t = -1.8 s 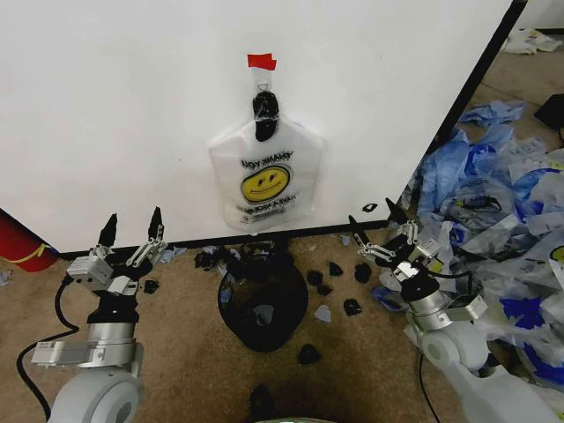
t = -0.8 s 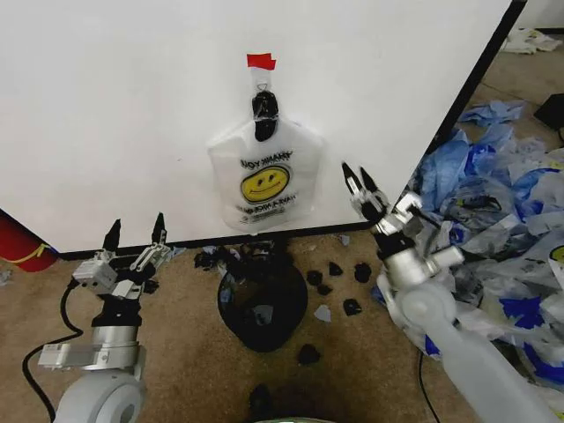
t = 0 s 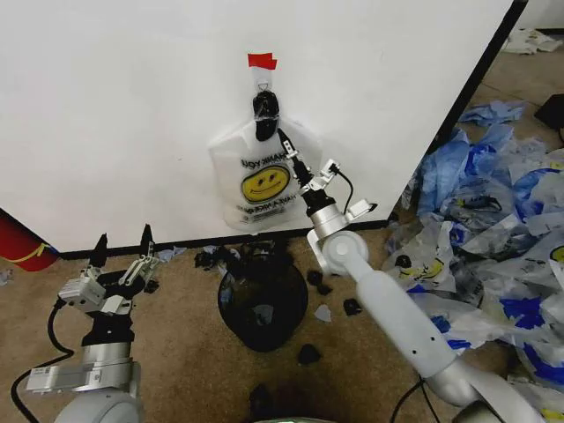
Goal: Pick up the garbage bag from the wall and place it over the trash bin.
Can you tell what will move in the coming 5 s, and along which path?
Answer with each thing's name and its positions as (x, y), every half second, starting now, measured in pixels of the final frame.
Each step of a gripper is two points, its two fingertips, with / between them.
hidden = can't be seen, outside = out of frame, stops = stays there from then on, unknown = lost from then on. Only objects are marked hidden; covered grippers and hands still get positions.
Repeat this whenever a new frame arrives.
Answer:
white plastic smiley bag with blue handles: (266, 174) (266, 174) (266, 174) (265, 174) (266, 175) (266, 176) (266, 178) (267, 180) (267, 183) (272, 193) (279, 198)
robot's left gripper: (104, 235)/(143, 226) (103, 236)/(142, 226) (105, 238)/(144, 228) (107, 242)/(146, 232) (115, 246)/(153, 237) (114, 246)/(153, 237) (118, 246)/(157, 238) (121, 247)/(159, 240) (125, 248)/(163, 241) (130, 249)/(168, 243) (137, 250)/(173, 244)
robot's right gripper: (289, 144)/(282, 130) (272, 139)/(264, 126) (274, 131)/(265, 118) (270, 126)/(263, 118) (274, 126)/(272, 124) (274, 131)/(274, 131) (279, 161)/(279, 161) (281, 184)/(281, 184) (282, 198)/(282, 198) (287, 212)/(287, 212) (288, 225)/(288, 225)

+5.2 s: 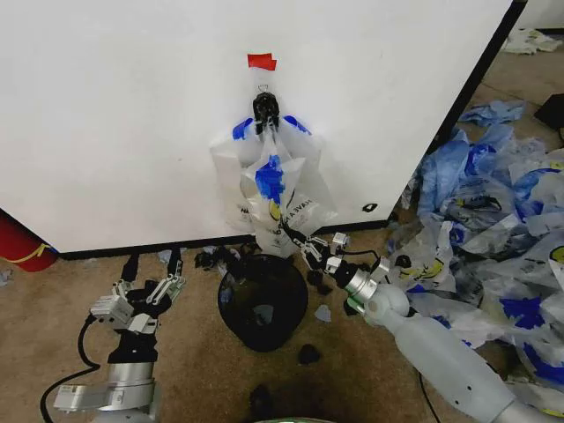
white plastic smiley bag with blue handles: (281, 199) (282, 200) (284, 205) (286, 211) (289, 216) (290, 218) (289, 218) (274, 204) stops
robot's left gripper: (137, 250)/(173, 244) (137, 250)/(173, 244) (138, 250)/(174, 244) (139, 252)/(176, 246) (139, 253)/(175, 247) (138, 254)/(175, 248) (140, 255)/(177, 250) (144, 255)/(180, 250) (159, 255)/(194, 252) (204, 227)/(237, 239) (232, 178)/(265, 191)
robot's right gripper: (288, 229)/(288, 229) (291, 234)/(291, 234) (293, 242)/(293, 242) (298, 251)/(298, 251) (296, 260)/(296, 260) (297, 264)/(296, 264) (297, 268)/(297, 268) (297, 262)/(297, 262) (295, 251)/(295, 251) (297, 253)/(297, 253) (293, 252)/(293, 252)

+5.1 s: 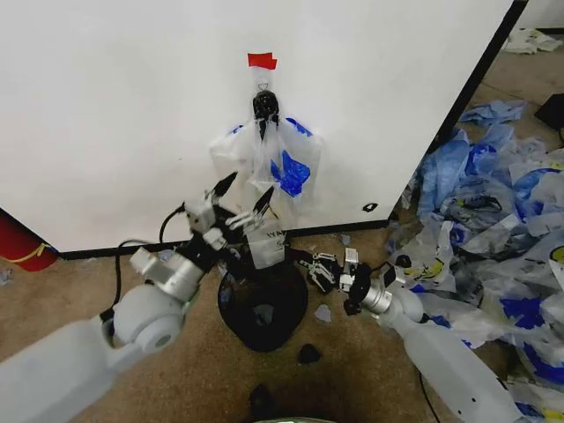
robot's left gripper: (236, 175)/(269, 187) (282, 172)/(315, 190) (292, 175)/(322, 197) (262, 167)/(293, 193) (256, 174)/(286, 200) (254, 163)/(284, 190) (263, 152)/(290, 182) (267, 155)/(290, 186) (262, 160)/(281, 190) (262, 163)/(278, 189) (262, 180)/(267, 188)

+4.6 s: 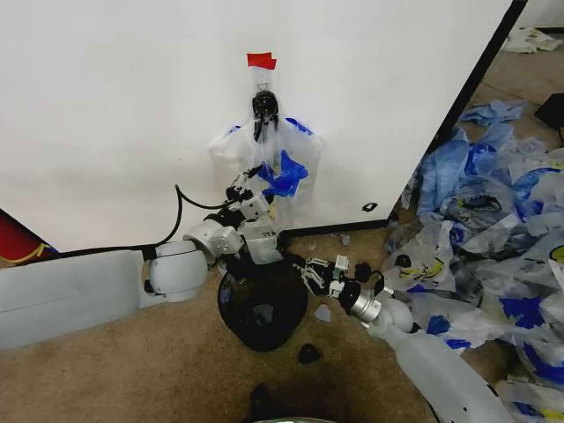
white plastic smiley bag with blue handles: (271, 198) (270, 198) (269, 198) (265, 197) (261, 195) (257, 195) (256, 196) (256, 196) (256, 196) stops
robot's left gripper: (261, 167)/(275, 189) (263, 184)/(265, 188) (261, 187)/(261, 187) (251, 174)/(251, 174) (245, 176)/(245, 176) (235, 177)/(236, 177) (238, 178)/(238, 178) (239, 177)/(239, 177) (240, 179)/(240, 179) (241, 181)/(241, 181) (234, 184)/(234, 184)
robot's right gripper: (286, 254)/(286, 254) (285, 255)/(285, 255) (286, 255)/(286, 255) (287, 254)/(287, 254) (302, 237)/(299, 241) (315, 169)/(300, 195) (290, 157)/(275, 193) (276, 163)/(265, 193) (267, 172)/(263, 182) (273, 179)/(273, 179) (286, 173)/(286, 173)

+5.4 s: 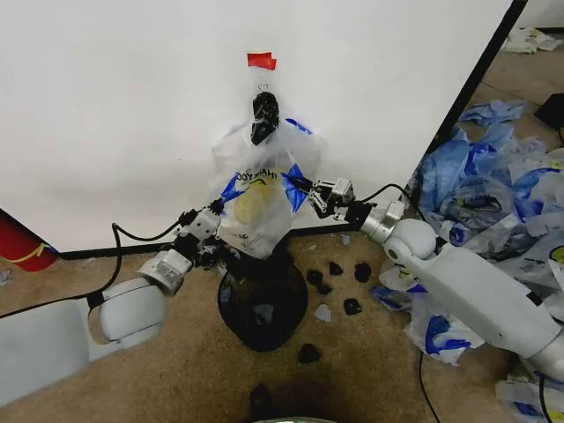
white plastic smiley bag with blue handles: (258, 202) (251, 207) (247, 199) (248, 193) (249, 186) (249, 186) (252, 208) (254, 213) (257, 222) (259, 233) (256, 240)
robot's left gripper: (224, 197)/(224, 197) (207, 206)/(207, 206) (208, 159)/(208, 159) (197, 170)/(198, 170) (184, 165)/(184, 166) (185, 164)/(185, 164) (201, 188)/(201, 188) (228, 190)/(228, 190) (242, 232)/(242, 232) (244, 222)/(244, 222) (241, 242)/(241, 242)
robot's right gripper: (293, 177)/(293, 178) (297, 180)/(297, 180) (300, 163)/(299, 163) (303, 150)/(303, 150) (304, 138)/(304, 138) (304, 130)/(304, 130) (291, 166)/(291, 167) (282, 189)/(282, 189) (282, 192)/(282, 192) (286, 192)/(286, 193) (286, 205)/(286, 206)

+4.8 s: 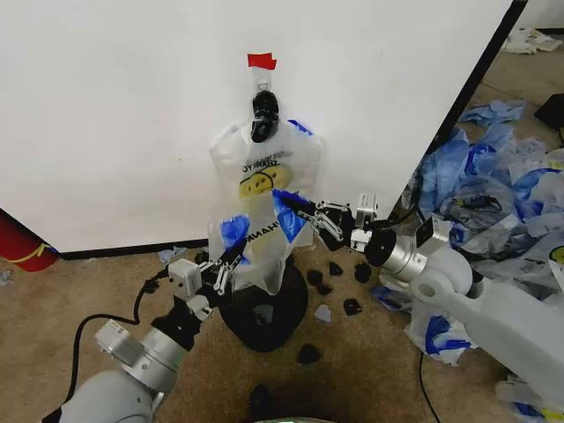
white plastic smiley bag with blue handles: (259, 240) (252, 241) (245, 231) (242, 228) (239, 234) (234, 244) (229, 254) (235, 258) (240, 264) (245, 274) (253, 288)
robot's left gripper: (243, 240)/(243, 240) (233, 239)/(233, 239) (222, 226)/(222, 226) (220, 217)/(220, 217) (215, 215)/(215, 215) (213, 215)/(213, 215) (212, 221)/(212, 221) (212, 224)/(212, 224) (214, 249)/(215, 249) (211, 259)/(211, 259) (217, 277)/(217, 277)
robot's right gripper: (288, 198)/(288, 198) (267, 213)/(267, 213) (251, 182)/(251, 182) (247, 184)/(247, 184) (224, 193)/(224, 193) (216, 202)/(216, 202) (222, 198)/(222, 198) (256, 208)/(256, 208) (260, 230)/(260, 230) (274, 244)/(274, 244) (300, 266)/(300, 266)

